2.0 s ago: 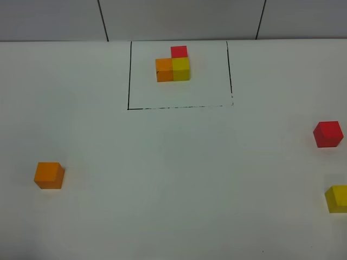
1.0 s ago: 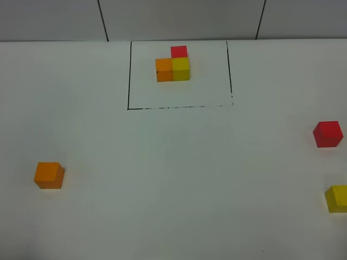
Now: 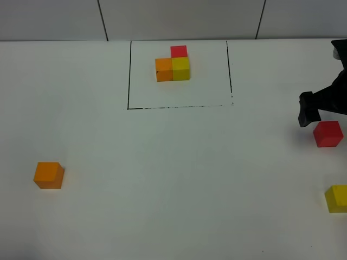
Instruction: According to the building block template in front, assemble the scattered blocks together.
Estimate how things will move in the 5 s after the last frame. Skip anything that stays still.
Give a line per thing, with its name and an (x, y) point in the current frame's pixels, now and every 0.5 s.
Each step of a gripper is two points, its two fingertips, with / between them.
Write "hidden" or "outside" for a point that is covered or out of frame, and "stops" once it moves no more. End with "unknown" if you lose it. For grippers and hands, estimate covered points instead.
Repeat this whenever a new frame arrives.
red block: (328, 134) (328, 134) (328, 134) (320, 133) (279, 125) (227, 122) (201, 116) (198, 121) stops
right gripper: (303, 125)/(346, 124) (306, 132)/(346, 130) (311, 138)/(346, 136) (310, 142)/(335, 137) (278, 137)/(286, 121) (236, 138)/(233, 115) (212, 131)/(209, 110) (207, 136)/(205, 115) (204, 138)/(203, 116) stops

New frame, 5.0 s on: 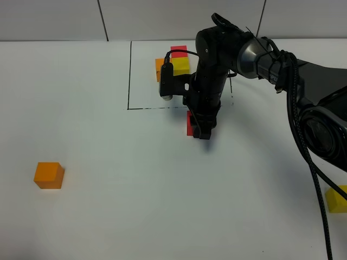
yellow block: (340, 199) (340, 199) (340, 199) (340, 199) (340, 199) (340, 199) (340, 199) (340, 199) (342, 199) (305, 172) (243, 158)
right gripper: (204, 138)/(203, 116) (203, 141)/(204, 110) (220, 136)/(231, 106) (237, 131)/(257, 103) (284, 150)/(317, 141) (315, 182)/(346, 183) (320, 206)/(346, 206) (316, 212)/(346, 210) (328, 213)/(346, 211) (289, 185)/(315, 187) (227, 171)/(253, 173)

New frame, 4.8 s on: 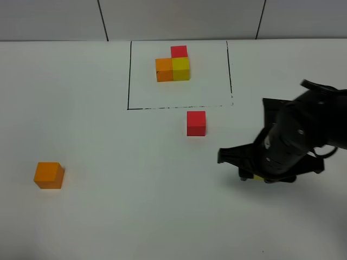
yellow block: (261, 167) (217, 146) (203, 144) (199, 144) (197, 144) (197, 144) (196, 143) (197, 140) stops
right gripper: (243, 179)/(269, 182) (204, 160)/(229, 160) (191, 157)/(214, 157) (188, 157)/(210, 156) (186, 157)/(208, 156) (185, 157)/(208, 156) (185, 156)/(207, 155) (186, 154)/(208, 153) (185, 153)/(208, 152) (184, 152)/(208, 152) (182, 148)/(212, 147)

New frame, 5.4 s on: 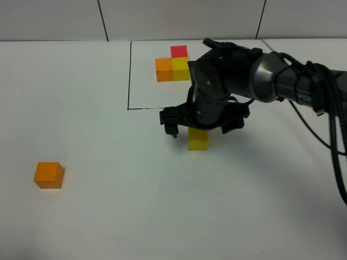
right gripper: (175, 136)/(224, 133) (252, 103)/(306, 98) (332, 112)/(346, 109) outside outside outside outside outside outside outside outside

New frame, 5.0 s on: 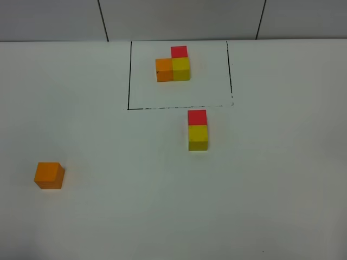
orange block: (49, 175) (49, 175) (49, 175) (49, 175) (49, 175) (49, 175) (49, 175) (49, 175) (49, 175) (49, 175) (52, 163)
left gripper: outside outside outside outside outside (58, 171)/(8, 172) (70, 180)/(23, 179) (68, 181)/(23, 179) (69, 183)/(25, 182) (65, 185)/(33, 184) (66, 171)/(39, 171)

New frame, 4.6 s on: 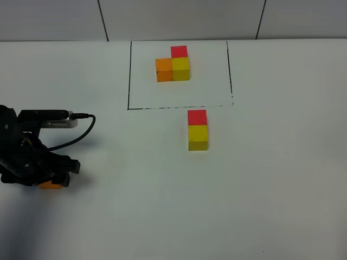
orange block: (49, 175) (52, 161) (55, 146) (91, 130) (135, 129) (168, 134) (176, 138) stops
left gripper: (65, 185)/(34, 184) (66, 169)/(39, 170) (67, 153)/(45, 155) (91, 149)/(82, 131) (127, 149)/(125, 125) (156, 151)/(158, 128) (164, 156)/(166, 132) (168, 157)/(169, 133) (169, 157)/(170, 133) (169, 157)/(170, 133) (166, 152)/(168, 126)

